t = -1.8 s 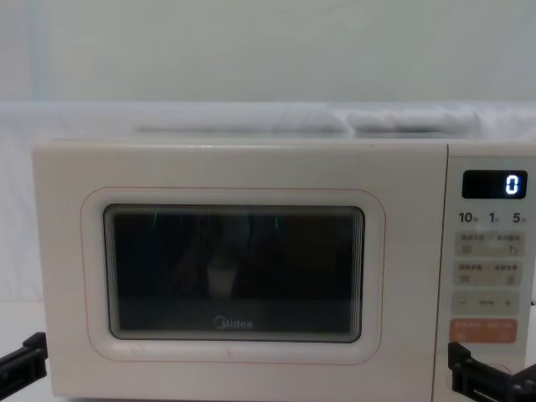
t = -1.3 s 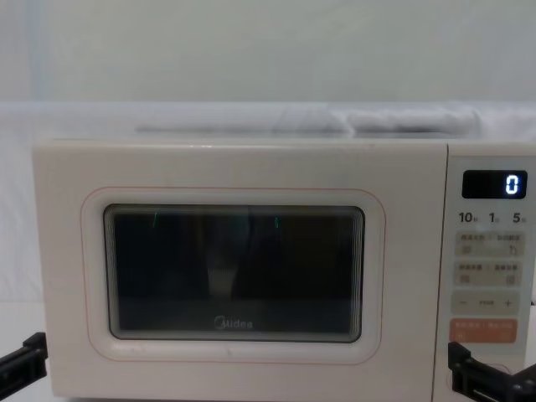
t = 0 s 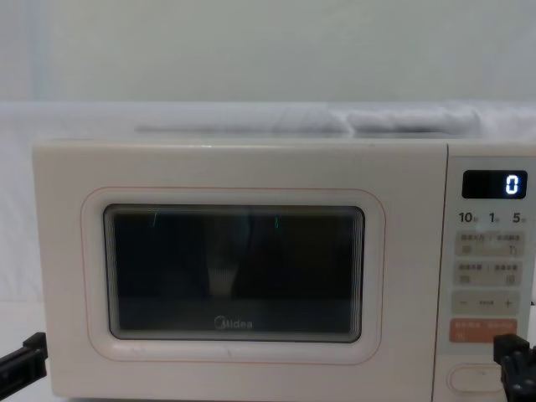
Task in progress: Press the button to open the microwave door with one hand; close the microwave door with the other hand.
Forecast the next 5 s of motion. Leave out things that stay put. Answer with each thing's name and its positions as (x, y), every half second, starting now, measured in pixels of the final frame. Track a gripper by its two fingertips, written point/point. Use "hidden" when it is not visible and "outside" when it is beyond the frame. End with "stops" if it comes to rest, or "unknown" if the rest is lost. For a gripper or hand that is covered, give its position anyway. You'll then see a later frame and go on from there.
white microwave door: (240, 271) (240, 271) (240, 271) (240, 271) (240, 271) (240, 271) (240, 271) (239, 271) (234, 271) (212, 281) (191, 291)
right gripper: (499, 346)/(510, 344) (491, 349)/(502, 348) (482, 358)/(491, 357) (479, 372)/(488, 371) (474, 382)/(484, 381) (468, 382)/(478, 381) (472, 381)/(481, 380) (474, 379)/(484, 379) (464, 375)/(473, 374) (462, 375)/(471, 374) (459, 376)/(468, 374)

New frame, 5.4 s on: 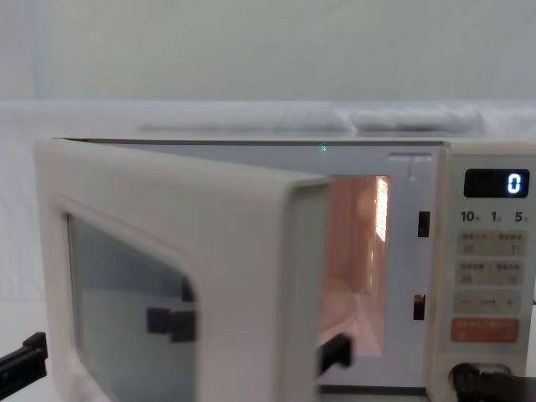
white microwave door: (174, 300) (144, 302) (114, 305) (95, 307) stops
right gripper: (457, 376)/(466, 374) (486, 350)/(493, 348) (515, 323)/(520, 322) (532, 307)/(534, 306) outside outside outside (534, 294)/(534, 293) stops

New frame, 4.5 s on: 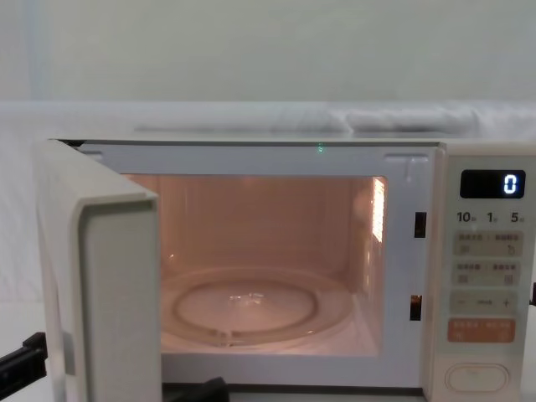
white microwave door: (95, 307) (95, 307) (95, 307) (95, 307) (95, 307) (95, 307) (95, 307) (95, 307) (99, 306) (121, 305) (152, 302)
left gripper: (40, 342)/(0, 352) (39, 341)/(0, 351) (30, 341)/(0, 351) (18, 341)/(0, 350) outside outside outside outside outside (52, 159)/(47, 154) (87, 175)/(81, 169)

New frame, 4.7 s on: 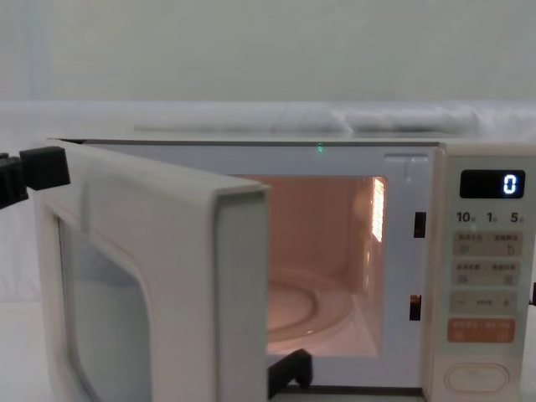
white microwave door: (147, 303) (156, 301) (194, 296) (223, 291) (241, 286) (245, 282) (246, 280) (246, 277) (243, 274) stops
left gripper: (66, 167)/(60, 162) (100, 180)/(95, 174) (178, 203)/(173, 198) (246, 192)/(240, 187) (280, 202)/(271, 198) (307, 195)/(299, 192) (327, 180)/(319, 177) (339, 170)/(330, 168) (344, 166)/(335, 164) (349, 162)/(341, 160) (356, 158)/(348, 156)

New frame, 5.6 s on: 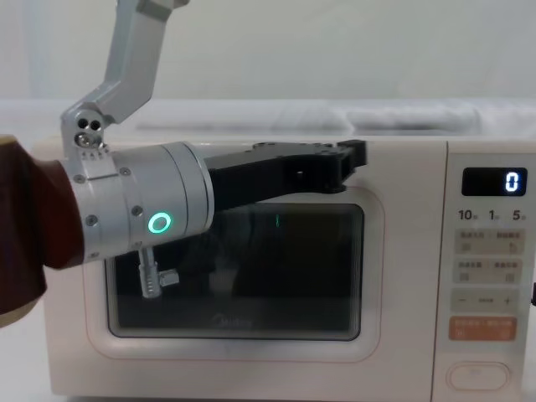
left gripper: (363, 153)/(356, 151) (288, 195)/(281, 192) (213, 236)/(205, 234) (41, 262)/(33, 259) outside outside outside outside outside outside outside

